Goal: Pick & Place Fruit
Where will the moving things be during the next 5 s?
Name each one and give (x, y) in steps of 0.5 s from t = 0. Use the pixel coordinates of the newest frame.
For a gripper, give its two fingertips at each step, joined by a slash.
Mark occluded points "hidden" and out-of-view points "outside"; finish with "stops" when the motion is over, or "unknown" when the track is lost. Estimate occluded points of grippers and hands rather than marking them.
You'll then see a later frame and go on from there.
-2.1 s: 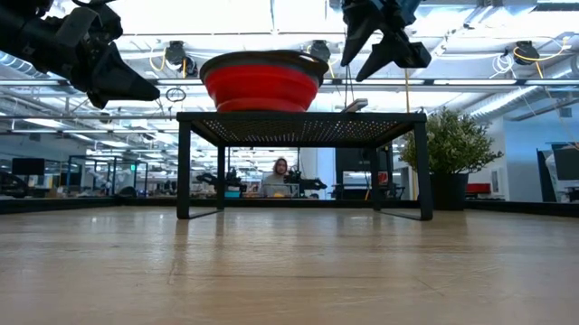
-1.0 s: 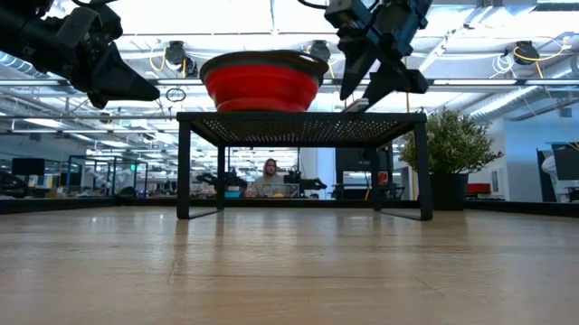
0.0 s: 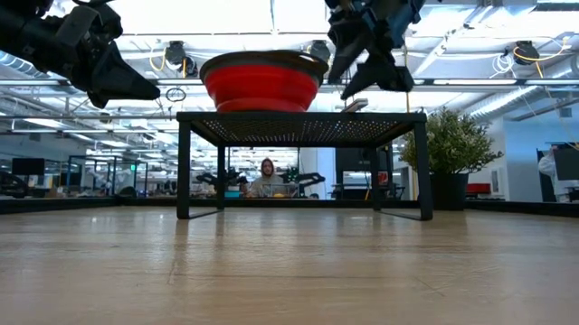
small knife with pale handle: (352, 108) (352, 108) (352, 108) (352, 108) (354, 108) (360, 108) (364, 109) (368, 109) stops
robot's right gripper: (330, 95)/(341, 108) (329, 96)/(332, 100) (323, 107)/(324, 109) (316, 119)/(318, 120) (322, 124)/(323, 126) (330, 130)/(331, 131) (335, 130)/(336, 130) (361, 106)/(361, 107) (368, 97)/(369, 99) (366, 88)/(374, 103) (358, 78)/(370, 100)

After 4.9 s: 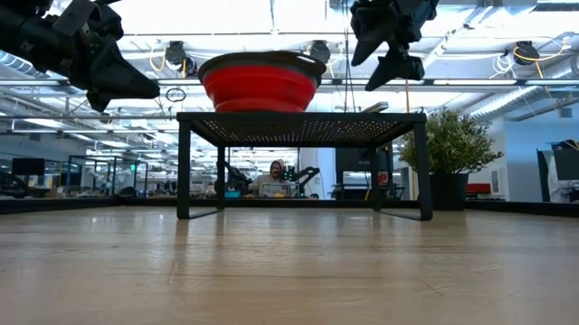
small knife with pale handle: (371, 109) (371, 109) (371, 109) (371, 109) (371, 109) (369, 109) (372, 110) (377, 110) (379, 109) (375, 104) (365, 95)
robot's left gripper: (160, 93)/(160, 89) (160, 93)/(160, 90) (160, 94)/(160, 90) (160, 94)/(160, 91) (160, 94)/(160, 91) (160, 94)/(160, 90) (160, 93)/(160, 90) (160, 92)/(160, 89) (162, 89)/(161, 86) (162, 89)/(162, 85) (166, 76)/(166, 72)
robot's right gripper: (355, 79)/(368, 100) (366, 80)/(384, 99) (357, 107)/(378, 118) (359, 114)/(379, 124) (357, 116)/(375, 125) (353, 129)/(369, 136) (356, 131)/(368, 136) (360, 132)/(364, 133) (363, 130)/(367, 131) (371, 111)/(375, 112) (364, 100)/(368, 102)

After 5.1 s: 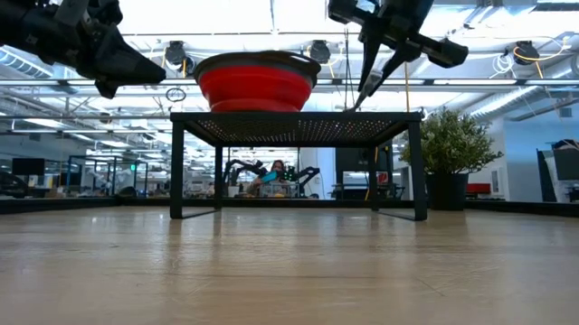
small knife with pale handle: (364, 94) (367, 97) (366, 105) (368, 107) stops
robot's right gripper: (363, 103)/(368, 105) (366, 107)/(370, 109) (361, 118)/(366, 119) (363, 118)/(368, 120) (362, 123)/(368, 125) (363, 124)/(369, 126) (362, 127)/(368, 129) (362, 127)/(367, 128) (363, 128)/(368, 129) (359, 126)/(372, 130) (359, 105)/(371, 110)

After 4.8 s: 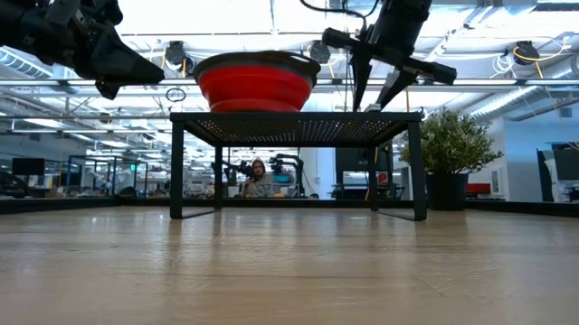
robot's left gripper: (165, 76)/(164, 72) (164, 75)/(163, 72) (164, 66)/(162, 62) (168, 62)/(167, 58) (167, 57)/(166, 54) (137, 33)/(135, 29) (141, 53)/(138, 49) (144, 64)/(142, 61) (145, 76)/(144, 73) stops
robot's right gripper: (358, 123)/(372, 127) (372, 87)/(378, 88) (382, 85)/(382, 85) (415, 52)/(415, 52) (462, 26)/(462, 26) (481, 54)/(481, 54) (491, 37)/(491, 37) (461, 90)/(461, 90) (451, 107)/(451, 108) (439, 118)/(439, 118) (439, 118)/(439, 119)

